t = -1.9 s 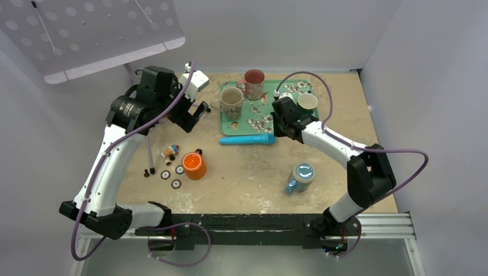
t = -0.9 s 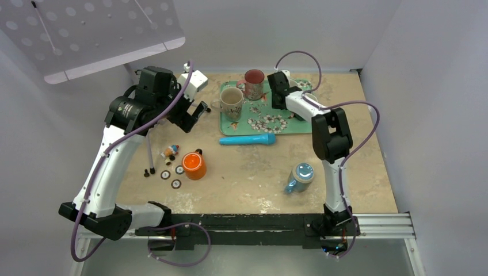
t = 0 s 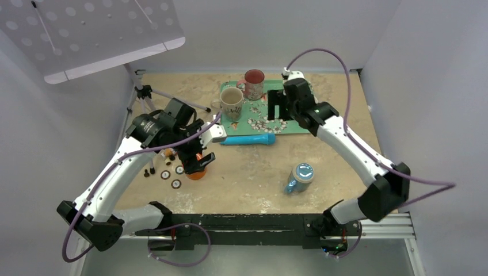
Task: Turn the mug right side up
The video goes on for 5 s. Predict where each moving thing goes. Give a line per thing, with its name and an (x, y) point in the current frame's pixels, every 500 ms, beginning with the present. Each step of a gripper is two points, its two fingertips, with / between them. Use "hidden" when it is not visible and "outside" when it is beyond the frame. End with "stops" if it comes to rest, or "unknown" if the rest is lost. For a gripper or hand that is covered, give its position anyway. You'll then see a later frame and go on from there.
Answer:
blue patterned mug: (301, 178) (301, 178) hidden (307, 180) (303, 169) (281, 130) (281, 112) (287, 109) (290, 96) (284, 105) (279, 110)
robot's left gripper: (198, 148)/(204, 170) (275, 177)/(277, 201) (287, 180)/(298, 200) (292, 185)/(295, 191) (289, 177)/(291, 180) (271, 139)/(274, 140) (270, 121)/(272, 121) (277, 123)/(280, 122) (255, 119)/(269, 122) (206, 125)/(217, 146) (180, 142)/(193, 159)
robot's right gripper: (270, 111)/(292, 110) (306, 132)/(329, 140) (320, 130)/(342, 141) (321, 132)/(343, 142) (319, 127)/(341, 137) (303, 139)/(322, 146) (291, 134)/(299, 142) (287, 115)/(289, 119) (291, 96)/(293, 97) (275, 108)/(277, 107) (270, 111)/(271, 111)

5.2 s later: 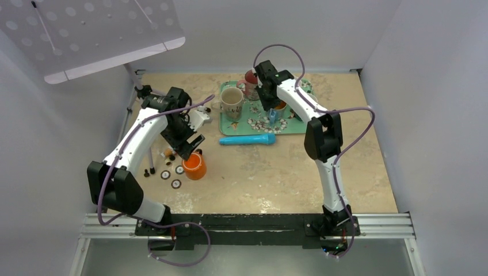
orange mug: (194, 165) (194, 165) (212, 168) (221, 169) (224, 172) (229, 179) (233, 188) (236, 185) (241, 182) (246, 180) (257, 177)
robot's left gripper: (175, 146)/(187, 160) (164, 156)/(172, 166) (191, 162)/(195, 173) (210, 169)/(206, 183) (218, 146)/(212, 160) (225, 168)/(217, 180) (224, 173)/(216, 187) (225, 177)/(222, 186) (225, 177)/(222, 186) (231, 176)/(232, 186) (245, 175)/(247, 182)
robot's right gripper: (268, 110)/(271, 109) (266, 98)/(276, 94) (276, 95)/(288, 92) (278, 108)/(289, 105) (278, 120)/(290, 118) (283, 124)/(295, 123) (283, 126)/(294, 125) (283, 130)/(294, 128) (283, 131)/(294, 130) (286, 136)/(297, 134) (288, 139)/(300, 138)

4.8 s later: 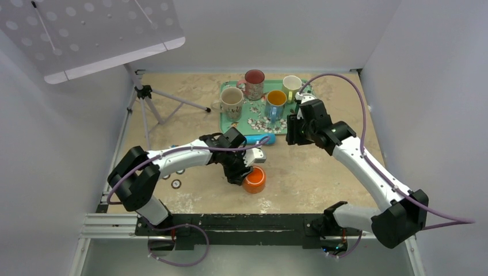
orange mug: (254, 179) (264, 173) (268, 136) (271, 115) (277, 99) (272, 98) (261, 110) (258, 115) stops
robot's left gripper: (240, 176)/(242, 184) (251, 175)/(252, 179) (254, 156)/(255, 157) (263, 127)/(263, 127) (260, 124)/(264, 126) (213, 121)/(227, 130) (204, 133)/(218, 142) (203, 131)/(218, 141) (203, 131)/(218, 141) (176, 127)/(196, 140) (166, 141)/(189, 151)
robot's right gripper: (287, 138)/(298, 137) (290, 142)/(302, 141) (282, 137)/(301, 138) (270, 117)/(278, 123) (267, 100)/(268, 100) (256, 92)/(257, 92) (249, 113)/(251, 112) (248, 120)/(249, 119) (240, 110)/(251, 107) (303, 93)/(328, 96) (324, 128)/(346, 137)

